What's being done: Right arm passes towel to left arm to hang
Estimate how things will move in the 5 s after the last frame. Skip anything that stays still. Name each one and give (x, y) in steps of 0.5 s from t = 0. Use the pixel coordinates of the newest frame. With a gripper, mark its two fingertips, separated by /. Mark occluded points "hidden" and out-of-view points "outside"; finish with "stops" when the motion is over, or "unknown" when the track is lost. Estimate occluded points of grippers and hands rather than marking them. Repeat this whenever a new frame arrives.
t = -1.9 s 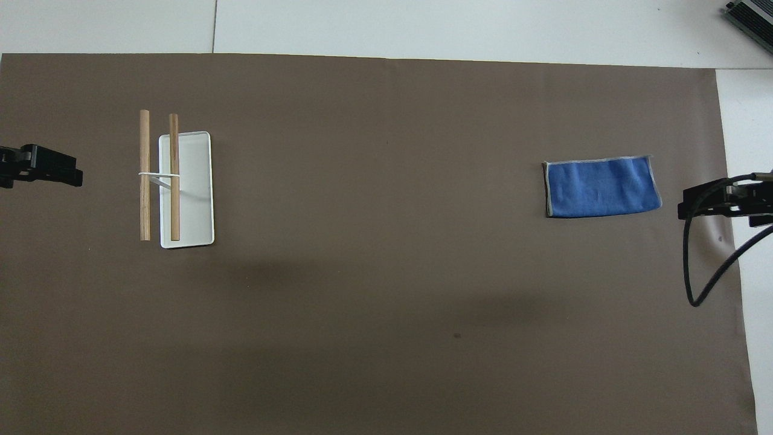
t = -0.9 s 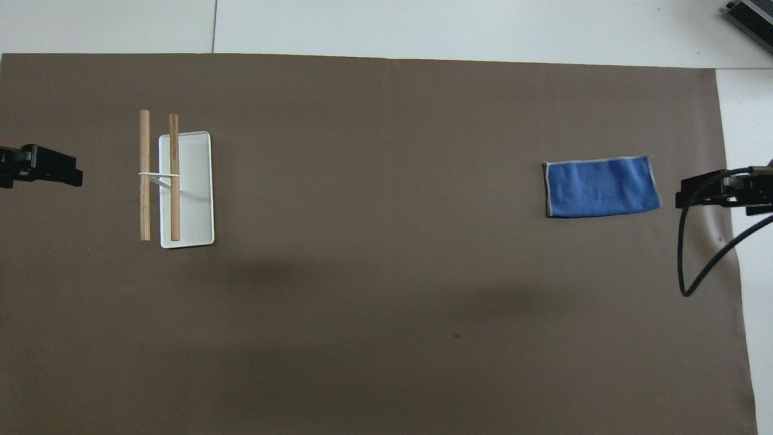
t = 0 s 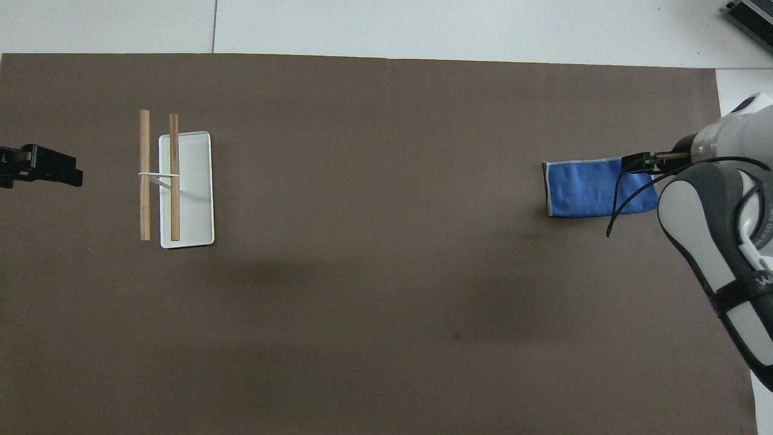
blue towel: (601, 187) (601, 187) (601, 187) (602, 185) (603, 184) (583, 169) (533, 160) (459, 162) (394, 161) (345, 153) (340, 149)
robot's left gripper: (75, 178)/(9, 180) (75, 178)/(9, 180) (75, 178)/(9, 180) (75, 178)/(9, 180) (75, 178)/(9, 180) (75, 178)/(9, 180) (75, 178)/(9, 180) (75, 178)/(9, 180) (75, 179)/(9, 181) (134, 197)/(71, 203) (240, 185)/(202, 227)
robot's right gripper: (676, 168)/(626, 168) (648, 176)/(605, 176) (631, 180)/(590, 180) (618, 178)/(594, 179) (609, 177)/(603, 178) (601, 160)/(594, 161) (545, 149)/(538, 148) (476, 155)/(469, 152) (414, 154)/(409, 148) (365, 146)/(361, 138) (361, 141)/(358, 132)

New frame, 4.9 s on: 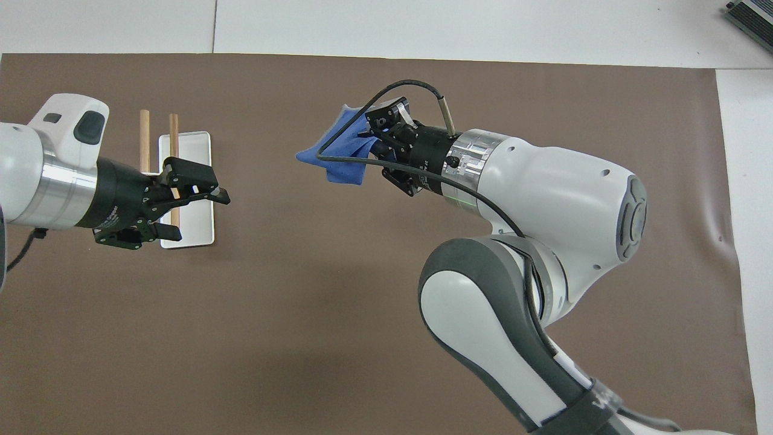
blue towel: (341, 149) (338, 150) (334, 152) (322, 160) (320, 158) (322, 157) (312, 167) (264, 169) (193, 158) (162, 156) (159, 158)
robot's left gripper: (221, 199)/(175, 232) (254, 154)/(234, 207) (274, 135)/(270, 190) (305, 129)/(304, 183) (304, 132)/(304, 161) (300, 141)/(300, 143) (288, 137)/(288, 138) (239, 125)/(239, 126) (167, 125)/(167, 126) (107, 128)/(107, 129) (110, 166)/(110, 167)
robot's right gripper: (362, 141)/(359, 132) (357, 144)/(354, 135) (357, 144)/(354, 136) (344, 154)/(340, 146) (344, 154)/(341, 146) (344, 155)/(341, 146) (370, 179)/(352, 135) (454, 187)/(424, 147) (553, 219)/(502, 200) (605, 213)/(549, 205) (681, 206)/(618, 201)

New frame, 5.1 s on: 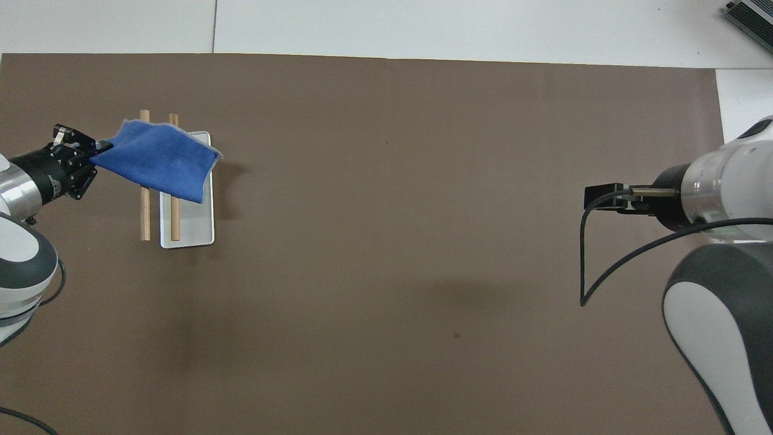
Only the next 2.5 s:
robot's left gripper: (112, 173)/(112, 174) (112, 163)/(112, 195) (106, 137)/(107, 182) (25, 141)/(8, 190) (42, 169)/outside (79, 181)/(6, 191)
robot's right gripper: (689, 206)/(625, 200) (706, 192)/(638, 189) (715, 182)/(647, 177) (713, 198)/(646, 193) stops

